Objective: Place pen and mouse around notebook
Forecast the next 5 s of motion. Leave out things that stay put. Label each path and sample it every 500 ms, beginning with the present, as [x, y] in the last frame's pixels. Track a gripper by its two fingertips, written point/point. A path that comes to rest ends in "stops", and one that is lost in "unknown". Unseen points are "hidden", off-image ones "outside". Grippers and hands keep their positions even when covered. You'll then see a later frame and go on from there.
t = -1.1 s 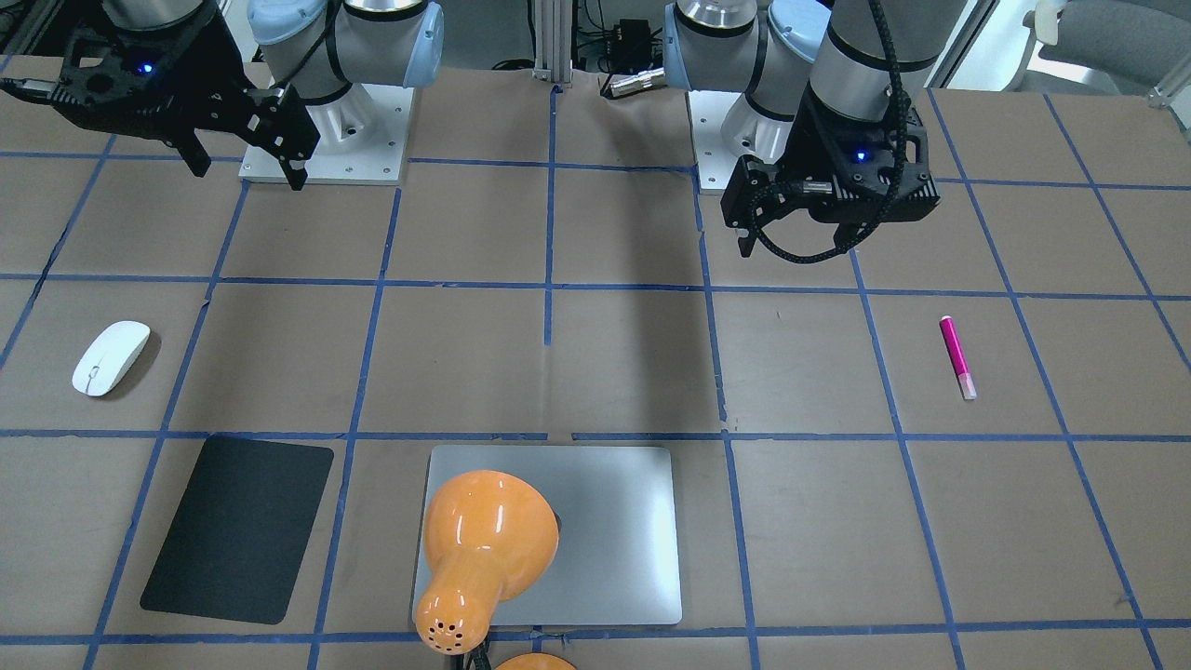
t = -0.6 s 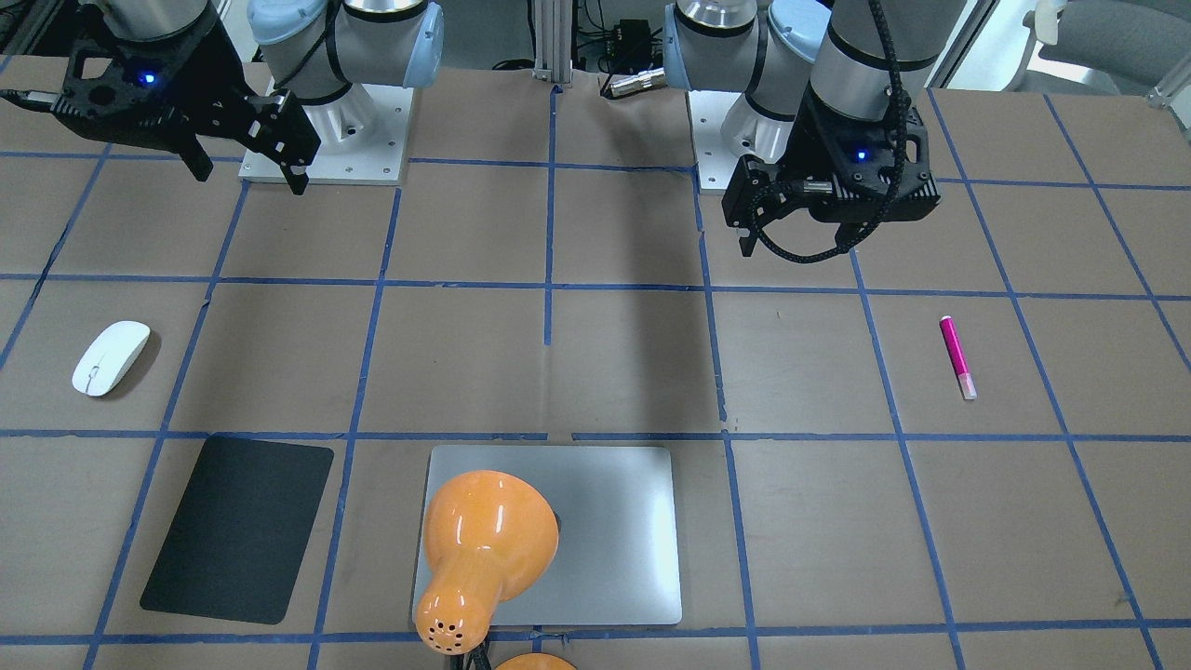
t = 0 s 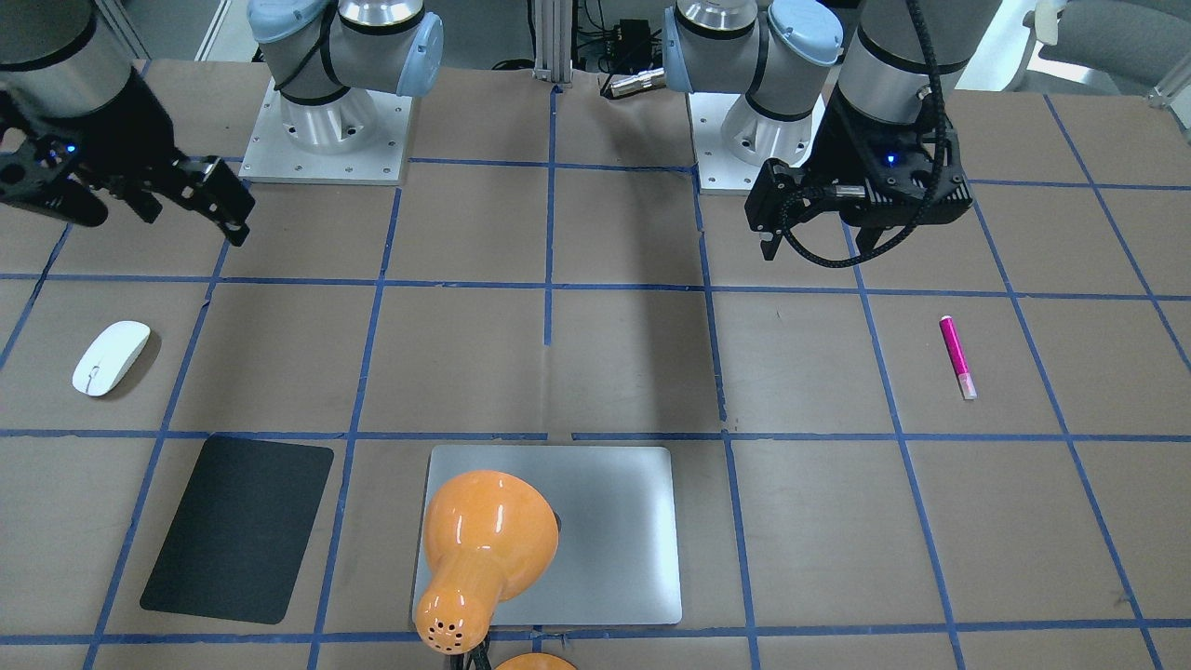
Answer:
pink pen: [958, 357] [958, 357] [958, 357] [958, 357] [958, 357] [958, 357] [958, 357] [905, 348] [837, 335] [748, 335] [642, 346]
robot's left gripper: [859, 251]/[772, 255] [943, 263]/[856, 261] [1025, 282]/[950, 274] [1024, 318]/[960, 308] [980, 338]/[923, 331] [969, 353]/[930, 349] [957, 353]/[946, 352] [943, 346]/[933, 347] [860, 328]/[850, 332] [750, 323]/[742, 330] [638, 338]/[633, 347]
robot's right gripper: [239, 240]/[159, 219] [126, 301]/[60, 272] [61, 335]/[6, 303] [55, 355]/[4, 322] [101, 373]/[51, 341] [132, 366]/[84, 336] [142, 369]/[94, 340] [136, 366]/[88, 336] [136, 364]/[88, 334] [140, 366]/[92, 337] [139, 365]/[97, 340]

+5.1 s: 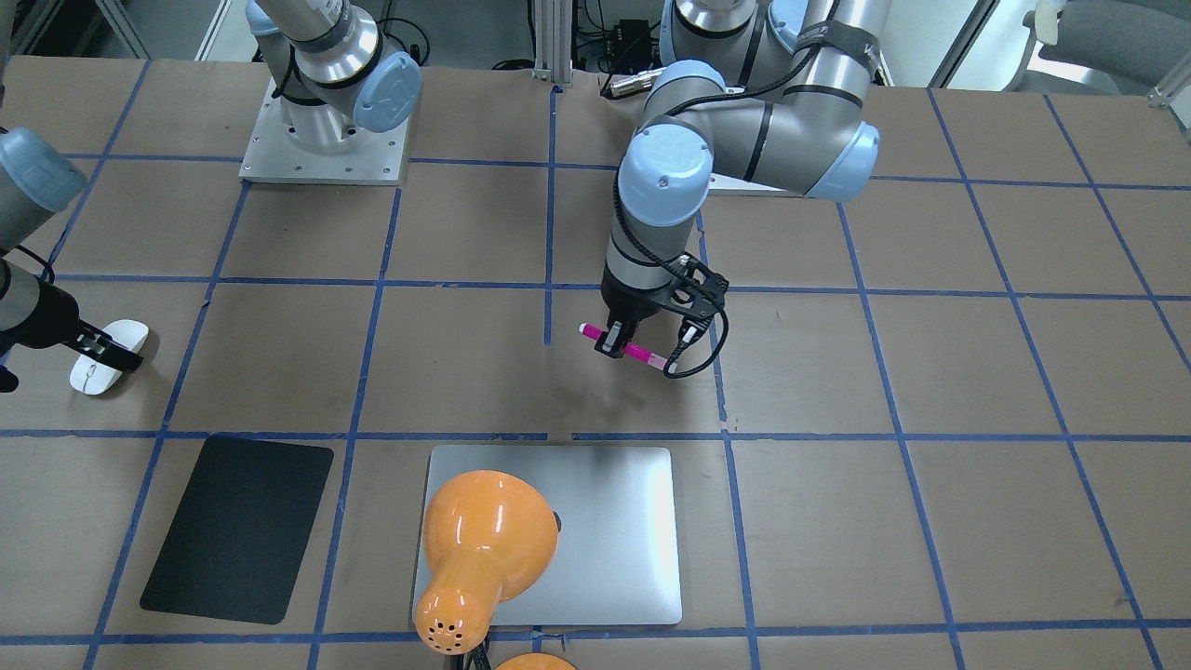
pink pen: [625, 348] [596, 354] [567, 360] [551, 363] stops
white computer mouse: [108, 357] [98, 360] [89, 363] [93, 382] [119, 420] [158, 464] [197, 507] [220, 533] [227, 542] stops
robot's left gripper: [625, 342]/[619, 352] [557, 357]/[554, 368] [545, 355]/[542, 366] [543, 353]/[537, 379] [569, 333]/[531, 382] [656, 289]/[581, 303] [759, 259]/[675, 256] [811, 238]/[726, 234] [821, 238]/[735, 235] stops
robot's right gripper: [139, 365]/[98, 340] [132, 361]/[100, 342] [127, 361]/[94, 342] [114, 381]/[77, 363] [156, 418]/[111, 404] [211, 460]/[162, 452] [246, 496]/[196, 492] [257, 521]/[207, 518] [274, 525]/[205, 522] [261, 436]/[172, 434] [274, 266]/[183, 261]

